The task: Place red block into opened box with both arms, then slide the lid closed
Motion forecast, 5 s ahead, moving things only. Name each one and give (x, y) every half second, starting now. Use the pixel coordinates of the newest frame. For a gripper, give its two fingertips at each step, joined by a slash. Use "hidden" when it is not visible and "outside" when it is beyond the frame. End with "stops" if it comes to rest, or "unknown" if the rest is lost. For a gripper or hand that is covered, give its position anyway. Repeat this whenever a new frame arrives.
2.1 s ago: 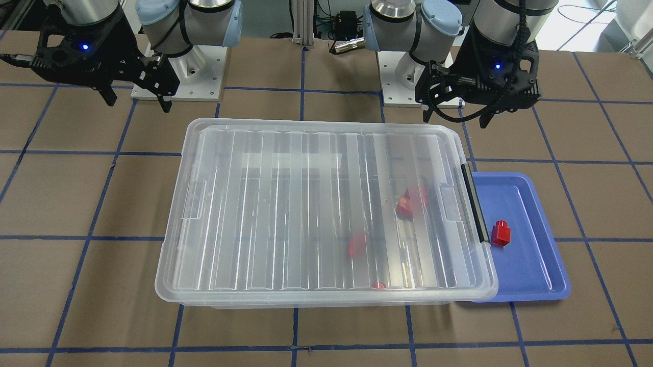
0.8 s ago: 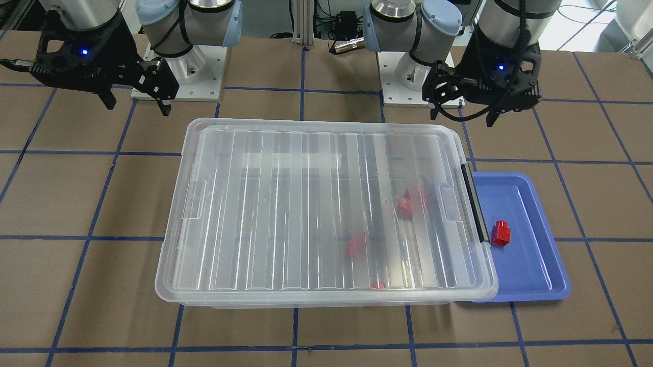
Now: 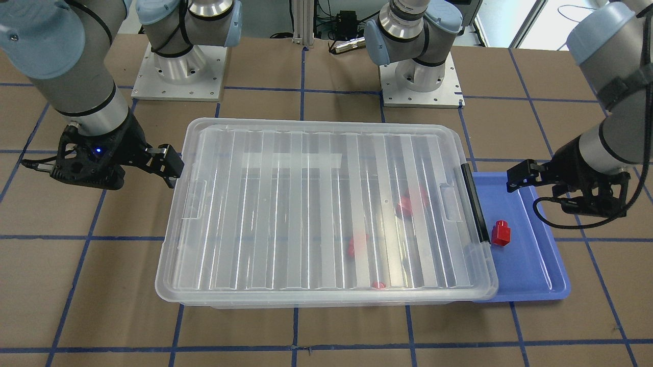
red block: (501, 233) (501, 233) (501, 234) (501, 235) (503, 235) (506, 235) (527, 216) (499, 189) (443, 196) (424, 207) (416, 218)
clear ribbed plastic lid: (324, 210) (324, 210) (324, 210) (323, 210) (317, 210) (306, 210) (279, 211) (247, 210) (230, 210) stops
robot's left gripper: (550, 192)/(508, 188) (544, 221)/(507, 215) (526, 236)/(492, 226) (517, 241)/(485, 230) (510, 238)/(487, 230) (510, 233)/(498, 229) (538, 208)/(523, 203) (510, 187)/(493, 182) (449, 190)/(432, 187) (425, 212)/(409, 210) (422, 218)/(407, 216)
robot's right gripper: (171, 183)/(124, 177) (179, 198)/(134, 192) (182, 202)/(138, 196) (182, 204)/(138, 198) (179, 204)/(134, 199) (162, 205)/(117, 202) (131, 207)/(85, 204) (103, 207)/(54, 206) (74, 205)/(23, 206) (64, 205)/(12, 206) (71, 201)/(20, 204)

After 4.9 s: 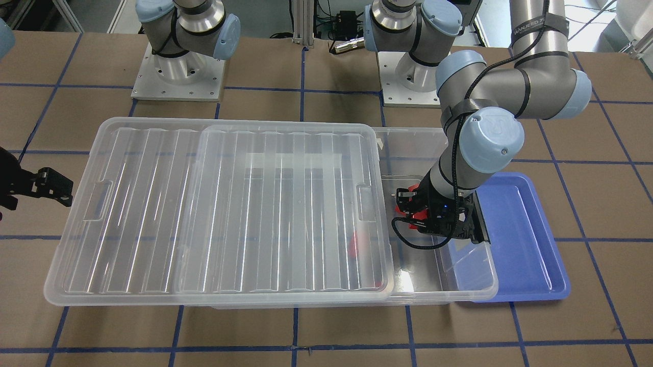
red block: (416, 217) (413, 221) (410, 224) (406, 225) stops
clear ribbed plastic lid: (228, 210) (226, 210) (224, 210) (219, 211) (215, 211) (214, 211) (214, 211) (214, 211) (214, 211) (214, 211) (220, 211)
robot's left gripper: (422, 218)/(407, 216) (416, 219)/(402, 218) (415, 225)/(401, 223) (412, 223)/(399, 222) (411, 223)/(397, 222) (425, 226)/(393, 224) (437, 214)/(399, 210) (467, 178)/(420, 174) (472, 141)/(419, 134) (477, 134)/(423, 128) (478, 139)/(427, 133)
robot's right gripper: (68, 202)/(16, 204) (85, 205)/(38, 209) (80, 209)/(32, 212) (70, 209)/(20, 213) (67, 207)/(17, 210) (49, 184)/outside (49, 173)/outside (50, 175)/outside (35, 176)/outside (43, 192)/outside (61, 197)/(11, 198)

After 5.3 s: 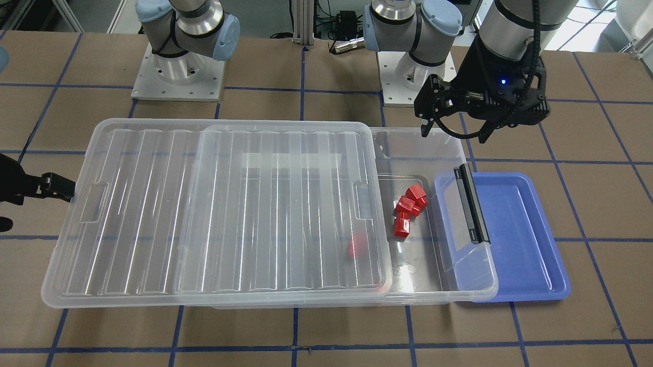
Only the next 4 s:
clear ribbed plastic lid: (223, 211) (245, 211) (267, 211) (285, 211) (302, 211) (314, 211) stops
robot's right gripper: (70, 197)/(22, 199) (93, 200)/(46, 201) (118, 203)/(73, 202) (143, 205)/(99, 202) (157, 205)/(113, 202) (161, 205)/(116, 202) (165, 204)/(120, 202) (153, 200)/(106, 197) (149, 153)/(98, 145)

